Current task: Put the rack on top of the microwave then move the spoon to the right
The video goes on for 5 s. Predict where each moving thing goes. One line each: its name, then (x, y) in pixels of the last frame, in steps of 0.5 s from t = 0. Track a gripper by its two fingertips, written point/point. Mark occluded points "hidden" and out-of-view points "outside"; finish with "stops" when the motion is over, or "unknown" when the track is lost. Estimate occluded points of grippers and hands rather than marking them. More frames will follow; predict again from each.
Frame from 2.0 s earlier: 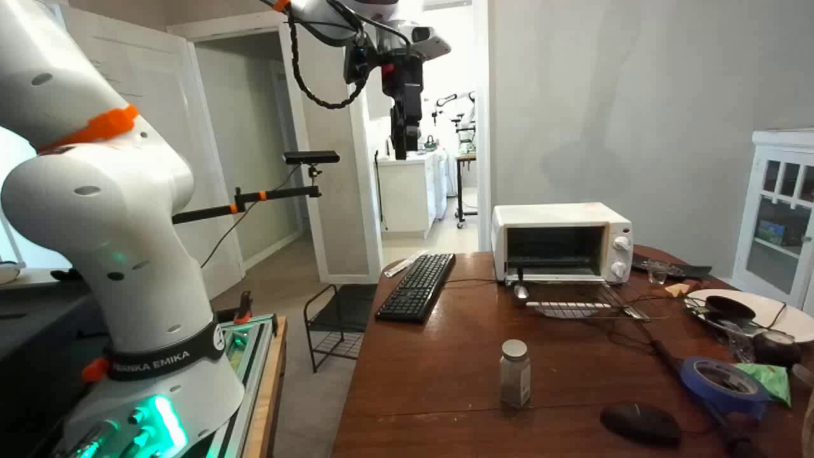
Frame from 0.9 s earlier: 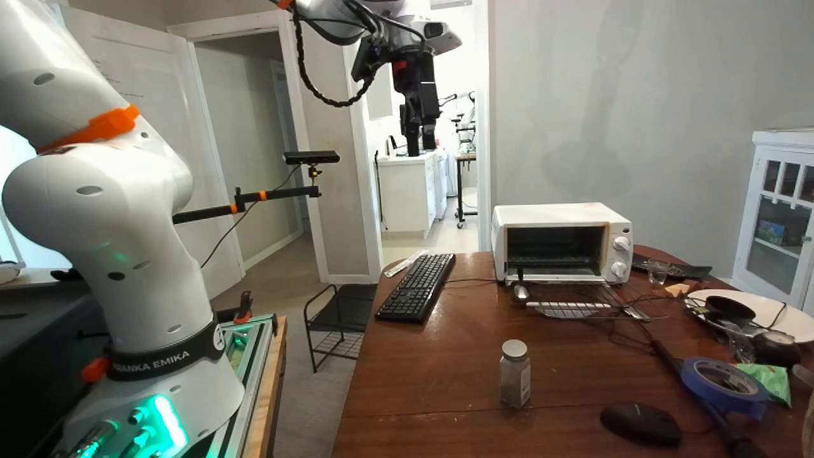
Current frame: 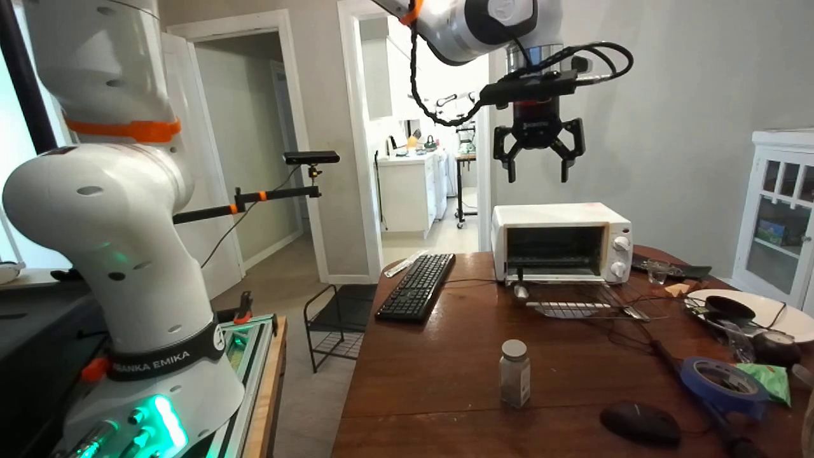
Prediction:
gripper: (564, 181)/(515, 182) (567, 181)/(518, 182) (585, 203)/(536, 208) (628, 262)/(582, 269) (625, 283)/(581, 289) (627, 298)/(583, 301) (621, 301)/(578, 303) (621, 310)/(578, 313) stops

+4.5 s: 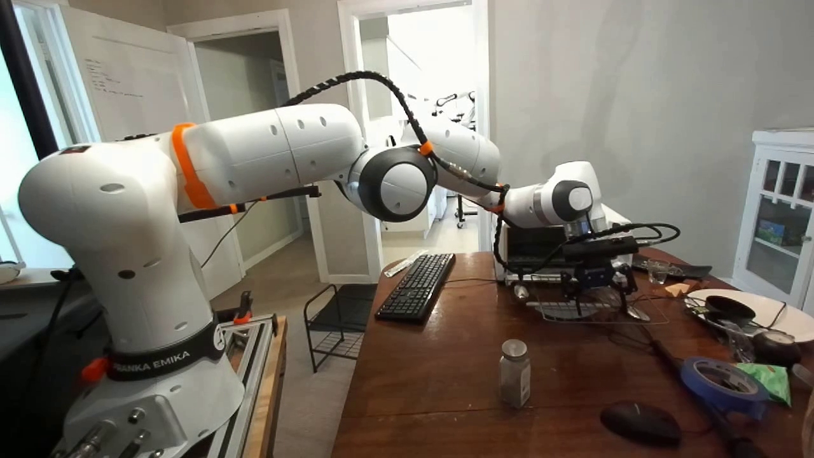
metal wire rack: (590, 304) (589, 303) (589, 303) (589, 303) (589, 303) (589, 303) (590, 303) (594, 301) (602, 295) (619, 273) (640, 231)
gripper: (624, 311)/(583, 315) (624, 308)/(583, 312) (624, 302)/(583, 306) (621, 301)/(580, 306) (621, 306)/(579, 309) (619, 310)/(577, 313) (617, 315)/(580, 317) (612, 321)/(587, 322) (607, 322)/(586, 322) (631, 289)/(609, 292) (657, 247)/(633, 252)

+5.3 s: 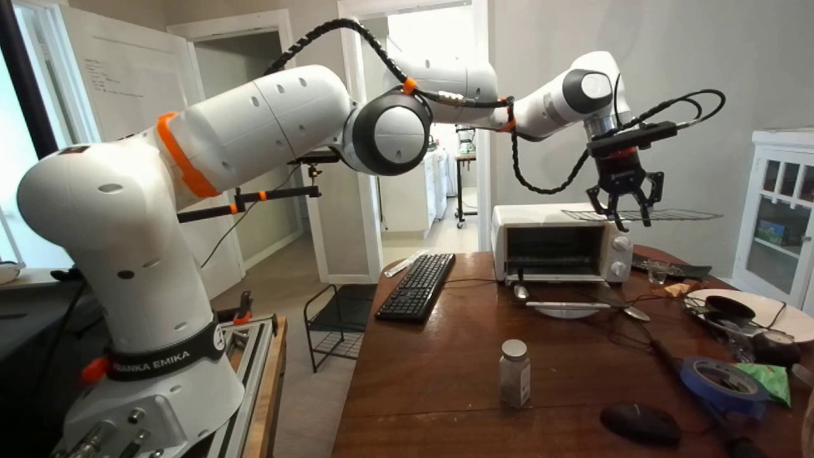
metal wire rack: (637, 215) (585, 190) (566, 199) (556, 208) (555, 211) (551, 214) stops
gripper: (649, 226)/(625, 231) (597, 199)/(578, 203) (564, 209)/(547, 212) (559, 220)/(543, 224) (559, 221)/(542, 225) (554, 225)/(538, 229) (553, 227)/(537, 231) (551, 226)/(535, 230) (556, 221)/(527, 228) (549, 224)/(538, 226) (552, 213)/(543, 215)

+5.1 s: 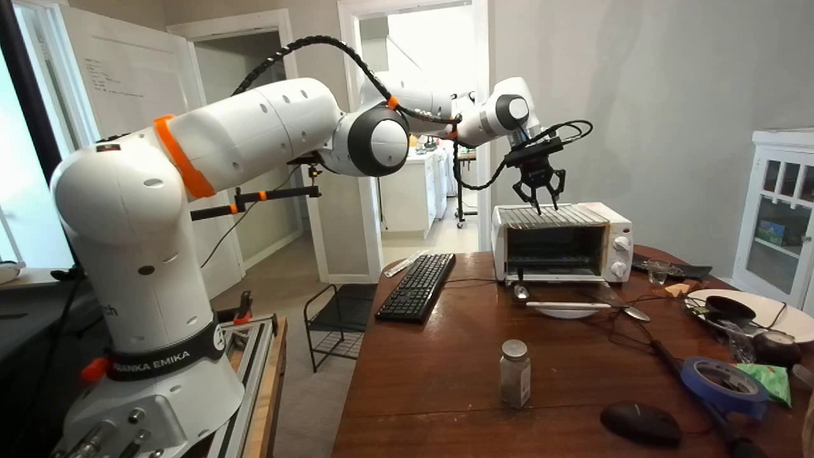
metal spoon with black handle: (520, 286) (520, 286) (520, 286) (520, 286) (520, 286) (520, 286) (520, 286) (520, 286) (531, 286) (548, 285) (565, 284)
gripper: (556, 209)/(542, 213) (605, 193)/(574, 199) (638, 212)/(592, 209) (599, 267)/(560, 255) (593, 264)/(556, 253) (561, 279)/(529, 269) (547, 281)/(517, 274) (535, 285)/(508, 278) (531, 286)/(515, 281) (524, 285)/(522, 284) (557, 287)/(554, 286)

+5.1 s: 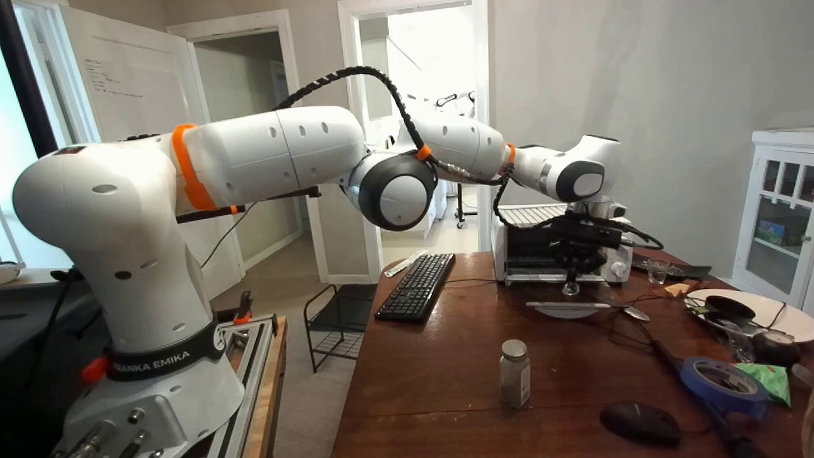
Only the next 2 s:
metal spoon with black handle: (570, 284) (592, 286) (611, 317) (621, 358) (621, 359)
gripper: (573, 284)/(569, 283) (601, 285)/(597, 284) (625, 323)/(622, 320) (635, 359)/(632, 356) (642, 366)/(633, 353)

